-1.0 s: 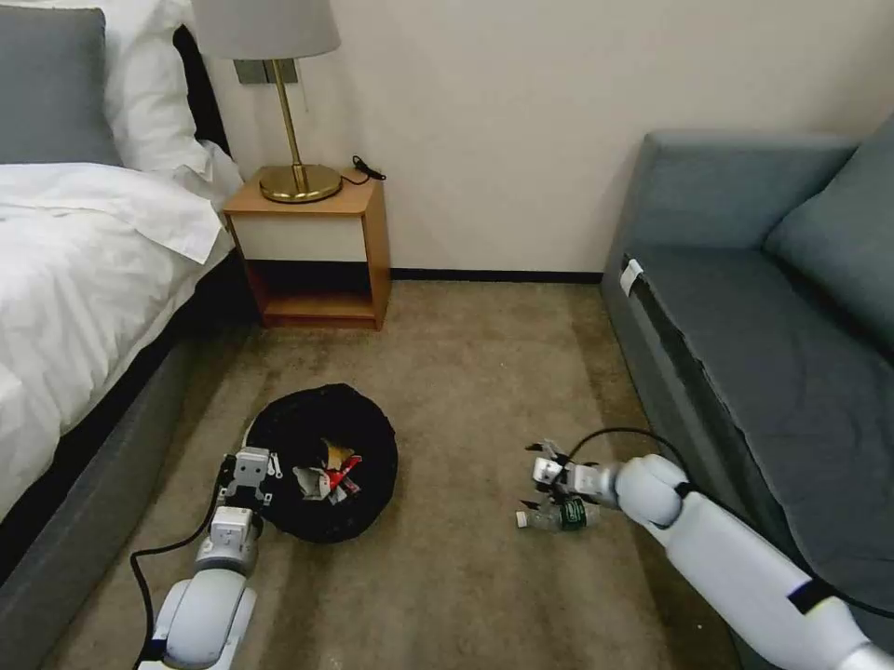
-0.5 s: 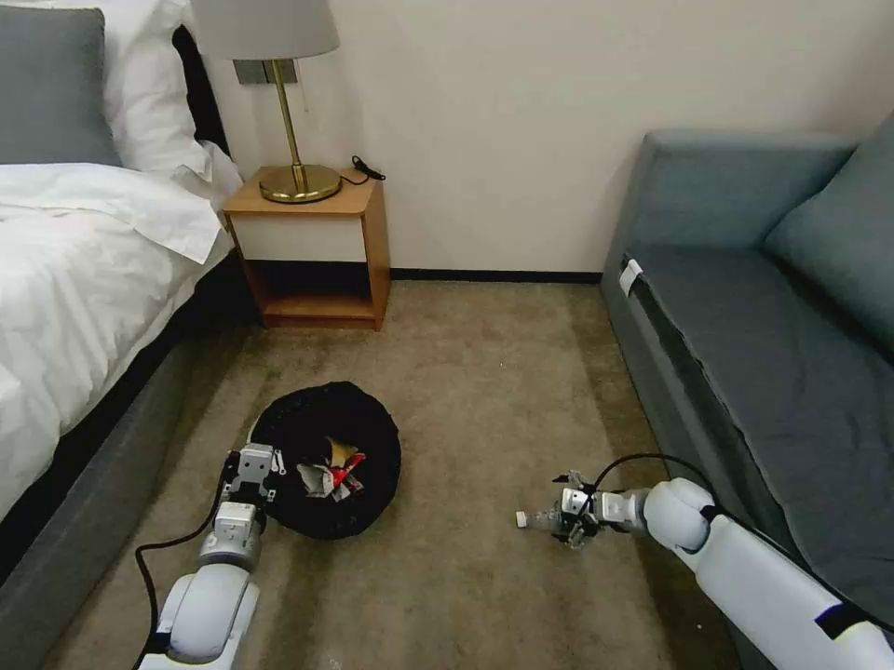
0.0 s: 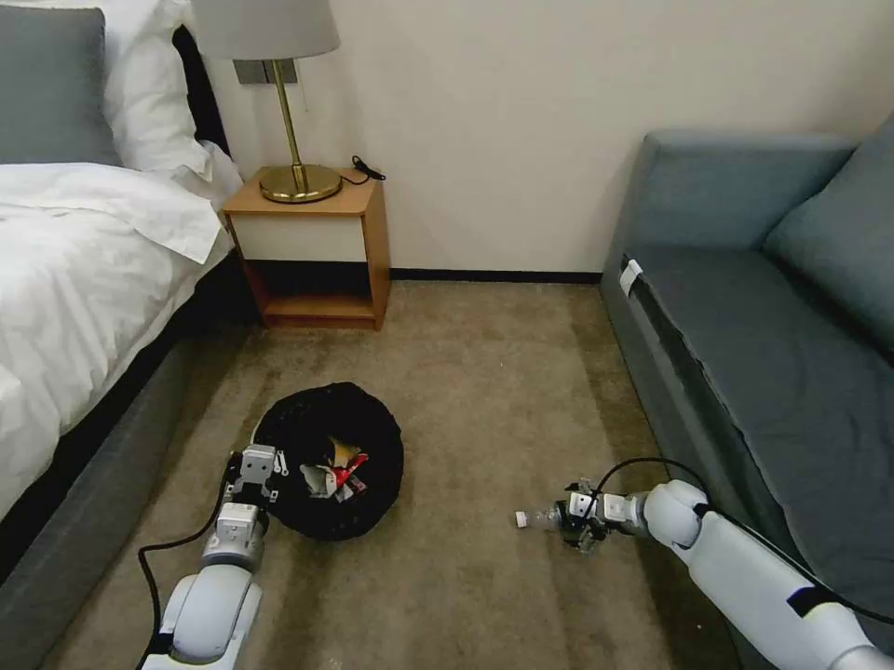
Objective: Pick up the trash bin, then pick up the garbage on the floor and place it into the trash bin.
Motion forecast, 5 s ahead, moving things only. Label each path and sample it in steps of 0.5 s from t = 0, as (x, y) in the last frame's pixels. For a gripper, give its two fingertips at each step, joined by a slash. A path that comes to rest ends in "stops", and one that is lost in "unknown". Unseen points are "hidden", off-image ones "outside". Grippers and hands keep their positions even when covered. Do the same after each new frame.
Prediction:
trash bin with black liner: (328, 462) (328, 462) (330, 463) (332, 465) (336, 463) (343, 458) (348, 455) (353, 452) (352, 451) (344, 452) (320, 454)
clear plastic bottle with green label: (559, 516) (559, 516) (558, 513) (543, 485) (471, 401) (414, 389) (396, 411) (378, 433) (347, 453) (312, 470) (295, 482)
robot's left gripper: (274, 427)/(275, 427) (273, 427)/(275, 427) (276, 428)/(278, 428) (278, 429)/(279, 430) (283, 426)/(284, 426) (289, 424)/(290, 425) (293, 422)/(294, 423) (294, 418)/(295, 418) (300, 423)/(301, 423) (285, 422)/(286, 422) (251, 464)/(252, 464)
robot's right gripper: (569, 489)/(567, 539) (570, 490)/(570, 528) (566, 504)/(566, 519) (547, 470)/(545, 485) (477, 382)/(468, 393) (388, 404)/(377, 413) (371, 432)/(360, 443) (387, 436)/(371, 455) (403, 415)/(369, 452) (469, 358)/(430, 381) (528, 373)/(488, 388)

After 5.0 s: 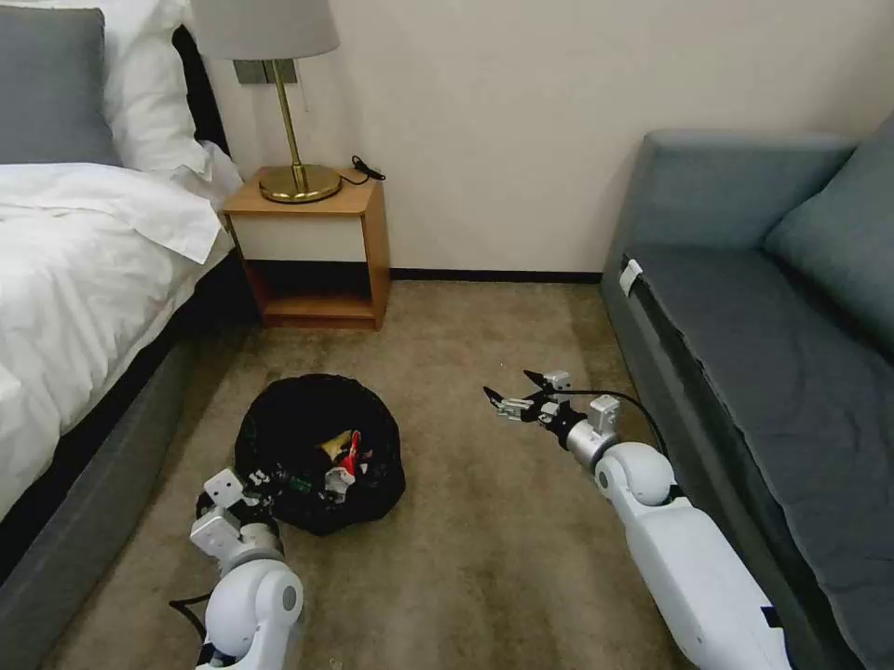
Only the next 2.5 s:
robot's left gripper: (251, 464)/(252, 464) (251, 482)/(254, 480) (210, 463)/(245, 444) (176, 417)/(251, 410) (189, 427)/(267, 425) (195, 428)/(272, 428)
robot's right gripper: (528, 373)/(488, 388) (538, 377)/(497, 392) (549, 375)/(507, 388) (571, 380)/(525, 389) (579, 405)/(528, 407) (579, 417)/(527, 420)

